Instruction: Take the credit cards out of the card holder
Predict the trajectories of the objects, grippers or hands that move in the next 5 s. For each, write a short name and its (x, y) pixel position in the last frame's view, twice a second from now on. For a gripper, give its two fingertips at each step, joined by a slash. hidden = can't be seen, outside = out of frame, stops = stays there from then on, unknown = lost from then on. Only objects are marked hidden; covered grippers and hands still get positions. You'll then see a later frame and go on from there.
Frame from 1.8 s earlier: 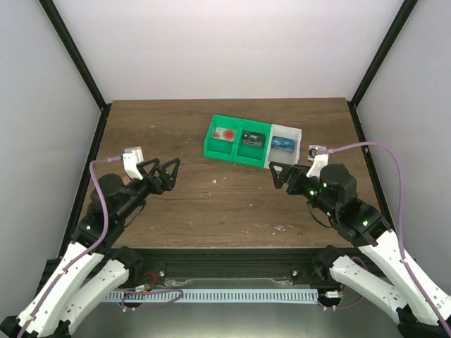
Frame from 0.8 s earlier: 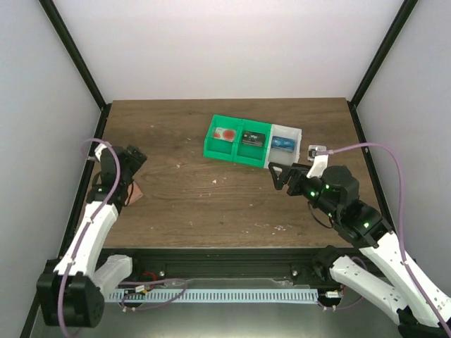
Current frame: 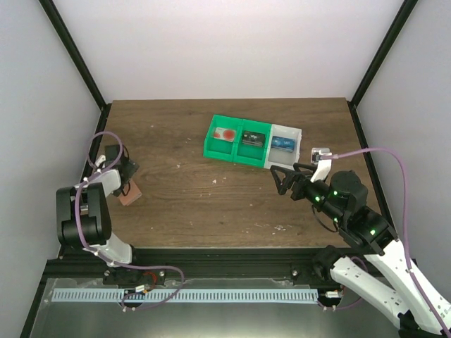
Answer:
pink card holder: (128, 192) (137, 188) (141, 187) (141, 188) (141, 188) (166, 185) (199, 189) (220, 191) (223, 191) (222, 191) (225, 195)
robot's left gripper: (113, 185)/(127, 166) (133, 178)/(150, 162) (141, 176)/(156, 161) (116, 188)/(123, 177) (121, 191)/(124, 184) (142, 182)/(147, 176) (186, 184)/(194, 179) (211, 196)/(220, 192) (200, 201)/(208, 196) (198, 201)/(207, 196) (202, 203)/(209, 198)
robot's right gripper: (273, 166)/(295, 163) (271, 166)/(294, 163) (268, 166)/(290, 164) (264, 167)/(285, 164) (265, 168)/(286, 165) (263, 169)/(284, 166) (255, 176)/(276, 174) (250, 190)/(259, 190) (233, 180)/(238, 179) (229, 186)/(234, 185) (235, 198)/(237, 197)

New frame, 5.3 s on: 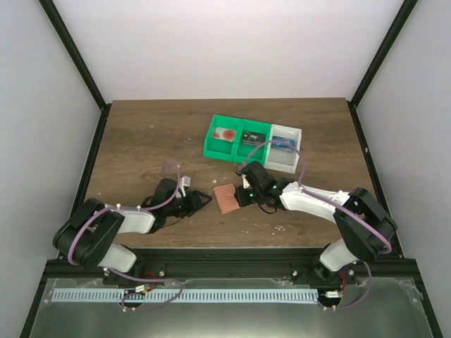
pink card holder: (227, 199) (227, 199) (227, 199) (227, 200) (225, 199) (222, 200) (223, 203) (223, 209) (227, 209) (229, 208) (225, 210)
robot's left gripper: (205, 201)/(211, 197) (204, 203)/(210, 198) (203, 204)/(210, 199) (204, 204)/(210, 199) (207, 205)/(213, 201) (216, 205)/(220, 201) (219, 207)/(219, 207) (216, 217)/(219, 211) (214, 216)/(217, 209) (211, 195)/(221, 192) (205, 206)/(215, 204)
robot's right gripper: (235, 195)/(239, 194) (225, 193)/(230, 192) (225, 195)/(231, 193) (230, 192)/(230, 192) (229, 192)/(229, 192) (225, 192)/(225, 192) (230, 195)/(230, 195) (234, 198)/(234, 198) (239, 197)/(239, 197) (234, 195)/(234, 195) (244, 199)/(244, 199)

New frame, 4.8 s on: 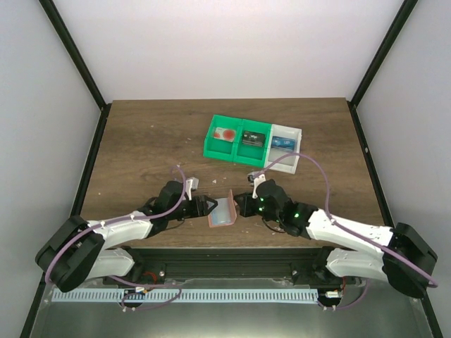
pink card holder: (222, 210) (230, 212) (232, 212) (234, 213) (234, 213) (234, 213) (236, 212) (238, 212) (240, 212) stops
robot's left gripper: (206, 203)/(217, 202) (205, 210)/(215, 210) (211, 210)/(218, 209) (212, 213)/(219, 211) (212, 211)/(219, 209) (210, 211)/(217, 209) (214, 209)/(220, 207) (219, 205)/(223, 203) (222, 206)/(225, 204) (225, 207)/(229, 206) (225, 203)/(230, 202)
robot's right gripper: (236, 196)/(236, 196) (257, 209)/(257, 209) (260, 210)/(265, 210) (242, 202)/(246, 201) (246, 212)/(250, 212) (246, 212)/(250, 212) (247, 212)/(250, 212) (246, 212)/(251, 212) (241, 213)/(245, 214) (242, 214)/(244, 214) (244, 212)/(247, 213)

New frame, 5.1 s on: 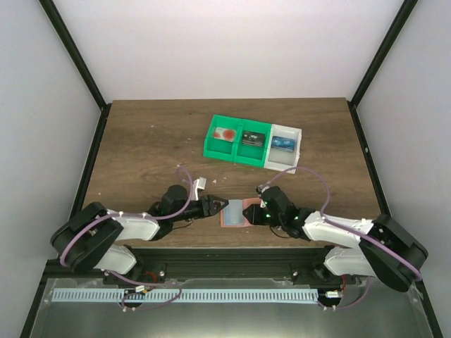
pink card holder: (242, 213) (242, 213) (244, 213) (245, 213) (246, 213) (248, 213) (245, 213) (239, 215) (235, 215) stops
robot's left gripper: (221, 203)/(228, 201) (213, 210)/(225, 207) (220, 210)/(230, 205) (228, 206)/(235, 203) (230, 207)/(235, 204) (232, 206)/(235, 206) (232, 206)/(232, 206) (221, 211)/(222, 211) stops
robot's right gripper: (244, 211)/(247, 211) (254, 204)/(258, 204) (256, 208)/(260, 208) (257, 209)/(261, 209) (257, 210)/(260, 210) (255, 213)/(258, 213) (251, 214)/(255, 214) (242, 215)/(250, 215) (229, 210)/(243, 211) (222, 211)/(237, 212) (222, 212)/(236, 213)

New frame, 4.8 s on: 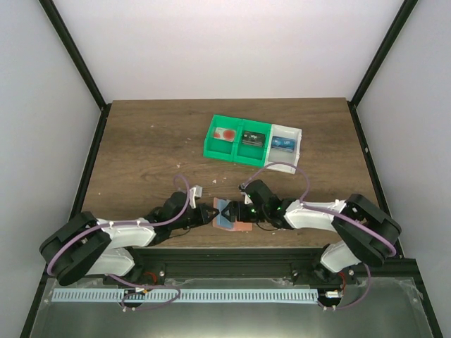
robot's left gripper: (218, 210)/(218, 210) (217, 211)/(217, 211) (216, 211)/(216, 211) (216, 211)/(216, 211) (216, 211)/(217, 211) (207, 214)/(213, 212) (212, 211)/(212, 211) (216, 216)/(216, 216) stops
robot's right gripper: (222, 212)/(237, 213) (219, 212)/(234, 212) (225, 212)/(237, 211) (238, 208)/(252, 207) (226, 206)/(232, 205) (229, 215)/(232, 215) stops

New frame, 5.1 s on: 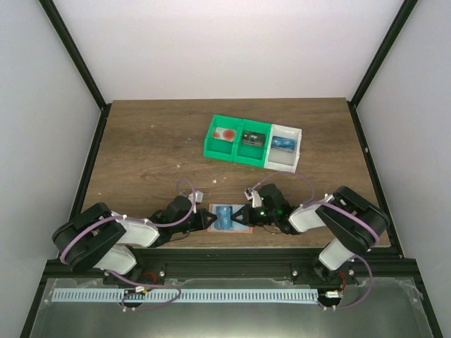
blue credit card: (224, 218) (229, 218) (237, 215) (241, 212) (237, 213) (232, 224) (231, 222) (227, 200) (222, 183) (222, 180) (223, 179)
robot's left gripper: (216, 216)/(216, 216) (214, 215)/(214, 215) (214, 215)/(214, 215) (212, 213)/(218, 212) (216, 195)/(225, 199) (219, 206)/(224, 212) (223, 211)/(223, 211) (216, 191)/(216, 191) (209, 178)/(209, 178) stops
robot's right gripper: (232, 216)/(232, 216) (237, 217)/(237, 217) (242, 214)/(242, 214) (249, 208)/(249, 208) (244, 212)/(244, 212) (240, 221)/(240, 221) (239, 219)/(240, 218) (239, 203)/(241, 205) (234, 191)/(235, 194) (228, 189)/(229, 190) (228, 188)/(228, 188)

